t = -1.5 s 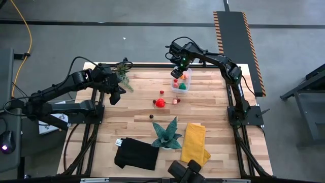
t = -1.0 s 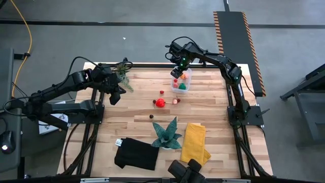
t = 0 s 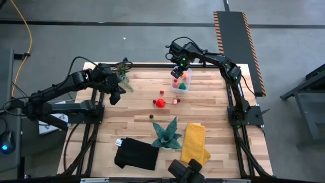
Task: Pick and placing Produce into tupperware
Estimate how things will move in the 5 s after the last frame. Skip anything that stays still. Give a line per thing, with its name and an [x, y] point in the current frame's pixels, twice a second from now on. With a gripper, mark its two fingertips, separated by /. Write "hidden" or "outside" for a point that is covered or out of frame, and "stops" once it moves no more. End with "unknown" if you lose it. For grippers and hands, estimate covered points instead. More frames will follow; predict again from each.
robot's right gripper: [178, 76]/[182, 72] [178, 75]/[182, 71] [180, 80]/[184, 76] [179, 80]/[182, 76] [179, 80]/[183, 77] [178, 81]/[183, 76] [179, 81]/[184, 76] [178, 75]/[183, 69] [176, 71]/[181, 66] [174, 75]/[179, 70] [169, 80]/[170, 76]

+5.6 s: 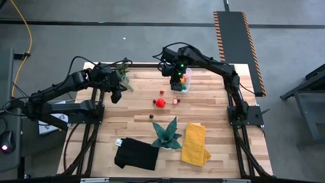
robot's right gripper: [172, 87]/[172, 82] [174, 84]/[175, 79] [174, 78]/[175, 74] [181, 90]/[182, 86] [182, 98]/[183, 94] [181, 102]/[181, 97] [179, 103]/[178, 98] [177, 103]/[176, 99] [173, 102]/[173, 97] [173, 100]/[176, 97] [171, 100]/[176, 99]

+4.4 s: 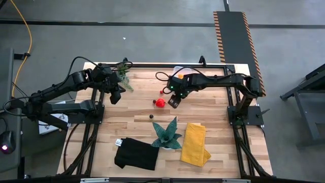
robot's right gripper: [173, 100]/[176, 96] [172, 100]/[176, 99] [171, 101]/[176, 100] [172, 105]/[177, 107] [170, 100]/[177, 104] [170, 98]/[177, 104] [170, 99]/[177, 104] [171, 99]/[177, 104] stops

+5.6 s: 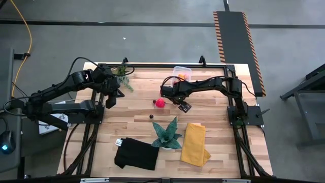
pink and white toy radish: [175, 102] hidden hidden hidden hidden hidden hidden hidden hidden hidden [178, 80]
robot's right gripper: [173, 102]/[179, 107] [173, 102]/[178, 106] [172, 103]/[177, 107] [173, 102]/[178, 106] [174, 102]/[177, 105] [174, 102]/[177, 105] [172, 101]/[176, 103] [172, 101]/[176, 103] [170, 96]/[174, 98] [173, 86]/[177, 88] [176, 80]/[180, 81]

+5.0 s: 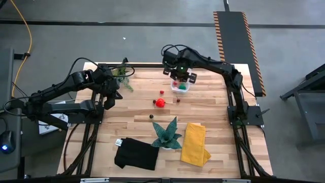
pink and white toy radish: [178, 80] [181, 76] [183, 74] [182, 77] [180, 80] [179, 81] [178, 83] [178, 83] [178, 83] [178, 83] hidden
robot's right gripper: [176, 80]/[180, 81] [179, 75]/[183, 76] [180, 72]/[184, 73] [179, 80]/[182, 81] [179, 82]/[182, 83] [177, 81]/[181, 82] [177, 81]/[182, 82] [176, 80]/[181, 81] [177, 75]/[182, 76] [177, 74]/[183, 75] [171, 82]/[177, 83]

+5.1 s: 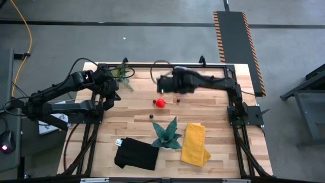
robot's left gripper: [120, 100]/[120, 100] [121, 99]/[121, 99] [120, 99]/[120, 99] [120, 100]/[120, 100] [121, 99]/[121, 99] [124, 96]/[124, 96] [124, 95]/[124, 95] stops
robot's right gripper: [170, 85]/[176, 86] [167, 99]/[174, 99] [164, 100]/[169, 100] [170, 81]/[176, 80] [192, 81]/[197, 81] [193, 106]/[197, 103] [193, 108]/[196, 105] [190, 104]/[193, 101] [184, 104]/[188, 101] [182, 105]/[186, 102] [182, 103]/[186, 100]

